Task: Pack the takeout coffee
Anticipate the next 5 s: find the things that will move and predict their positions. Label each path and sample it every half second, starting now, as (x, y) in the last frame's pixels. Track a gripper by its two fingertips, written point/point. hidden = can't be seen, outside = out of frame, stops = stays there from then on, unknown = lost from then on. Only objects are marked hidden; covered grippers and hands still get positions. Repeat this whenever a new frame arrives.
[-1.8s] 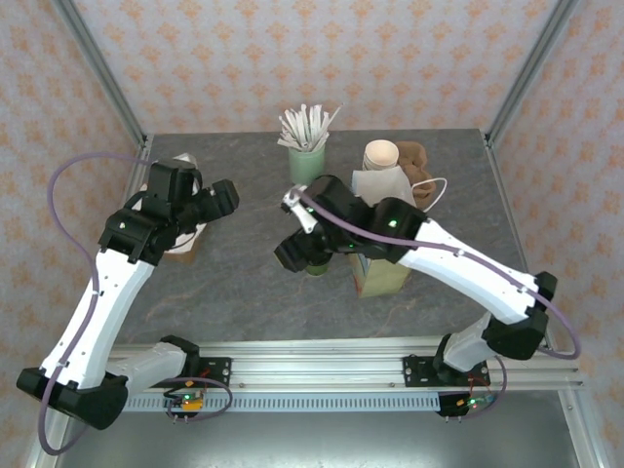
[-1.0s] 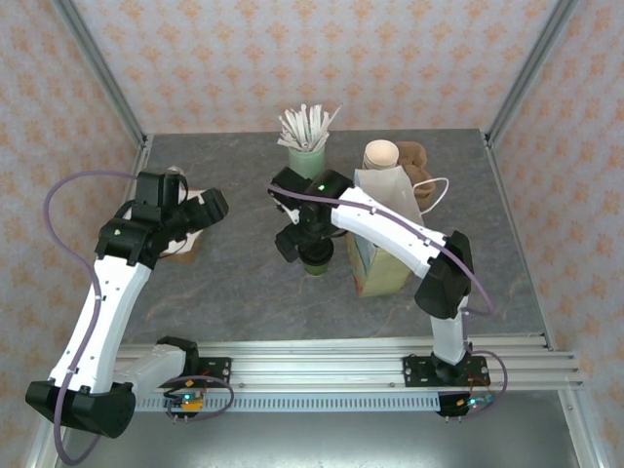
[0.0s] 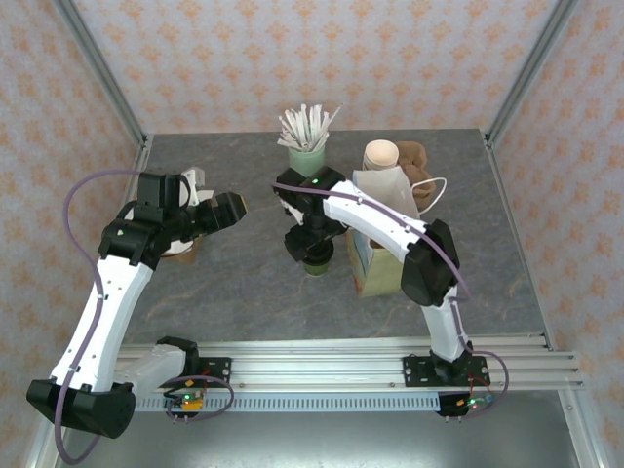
green coffee cup with black lid: (316, 256) (316, 256) (316, 256) (316, 256) (316, 256) (316, 256) (316, 256) (314, 254) (299, 241) (284, 212) (331, 183)
robot's left gripper: (214, 218)/(242, 207) (214, 218)/(242, 207) (214, 219)/(242, 207) (214, 220)/(242, 209) (214, 221)/(242, 210) (214, 221)/(242, 210) (215, 222)/(243, 211) (215, 222)/(243, 211) (212, 221)/(241, 210) (197, 212)/(227, 199) (248, 206)/(273, 200)
robot's right gripper: (303, 255)/(329, 237) (303, 256)/(327, 240) (306, 257)/(329, 241) (306, 256)/(328, 241) (306, 257)/(329, 241) (306, 257)/(329, 241) (306, 257)/(329, 241) (307, 255)/(327, 242) (292, 242)/(311, 228) (274, 217)/(295, 204) (355, 172)/(381, 165)

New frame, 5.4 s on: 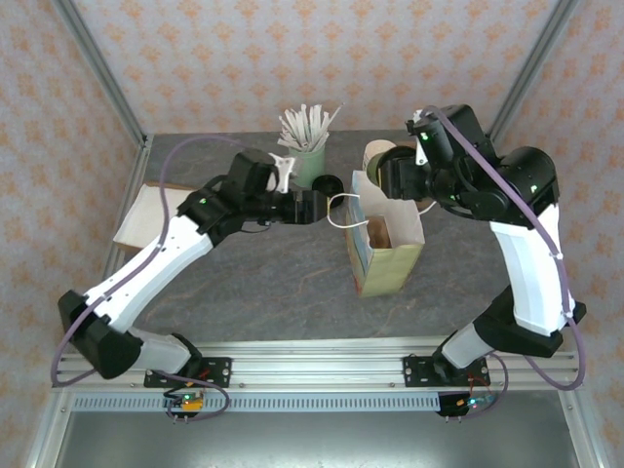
green coffee cup with black lid: (390, 168) (396, 193) (395, 211) (393, 224) (391, 230) (389, 233) (388, 235) (387, 238) (386, 242) (386, 246) (385, 248)
robot's left gripper: (305, 206)/(328, 206) (334, 208)/(338, 208) (335, 217)/(337, 217) (332, 216)/(337, 216) stops
robot's right gripper: (390, 176)/(419, 172) (392, 196)/(420, 192) (388, 212)/(414, 206) (389, 223)/(414, 218) (382, 228)/(406, 223) (382, 232)/(405, 226) (380, 233)/(403, 227) (380, 235)/(402, 230) (380, 241)/(403, 236) (377, 242)/(400, 237) (376, 244)/(398, 238)

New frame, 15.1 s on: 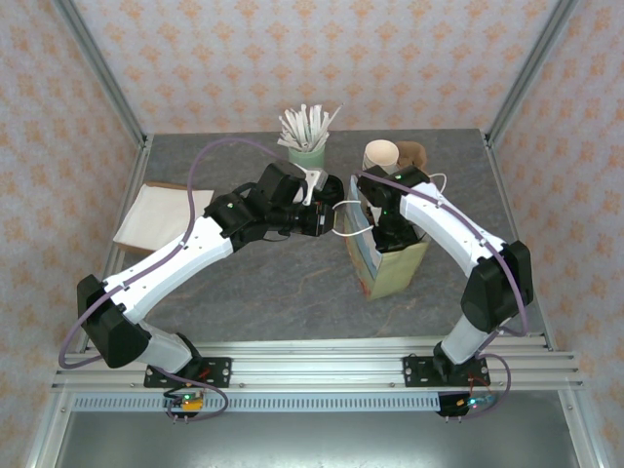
robot's right gripper: (377, 258)/(397, 253) (377, 257)/(397, 252) (376, 256)/(397, 251) (377, 257)/(397, 252) (377, 258)/(397, 253) (376, 258)/(397, 253) (375, 257)/(399, 251) (373, 254)/(403, 247) (371, 248)/(404, 241) (371, 241)/(405, 233) (374, 244)/(407, 236)

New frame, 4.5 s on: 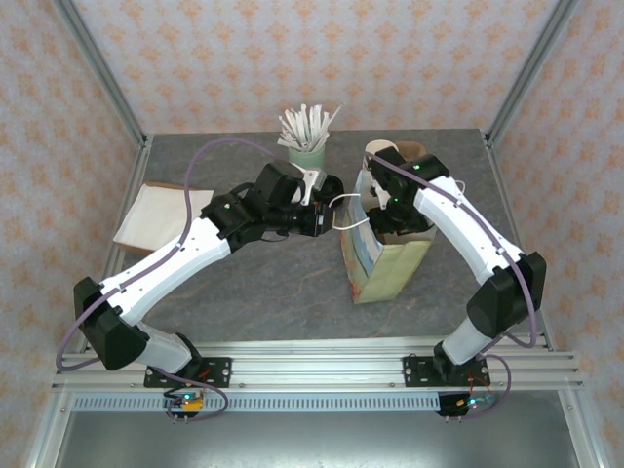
white paper-wrapped straw: (326, 127) (326, 127) (326, 127) (326, 127) (326, 127) (326, 127) (326, 127) (326, 127) (325, 128) (322, 127) (335, 118)
robot's left gripper: (328, 218)/(333, 219) (331, 219)/(331, 219) (328, 223)/(328, 223) (327, 224)/(327, 224) (327, 224)/(327, 224) (319, 205)/(335, 207) (267, 154)/(291, 150) (266, 160)/(290, 156) (265, 165)/(290, 161) (263, 168)/(287, 165) (259, 174)/(283, 170)
robot's right gripper: (371, 240)/(405, 233) (374, 244)/(407, 236) (373, 246)/(408, 238) (371, 239)/(406, 232) (370, 218)/(406, 212) (383, 170)/(422, 167) (360, 131)/(389, 133) (333, 123)/(355, 130) (332, 105)/(345, 110) (338, 108)/(340, 109) (347, 91)/(349, 91)

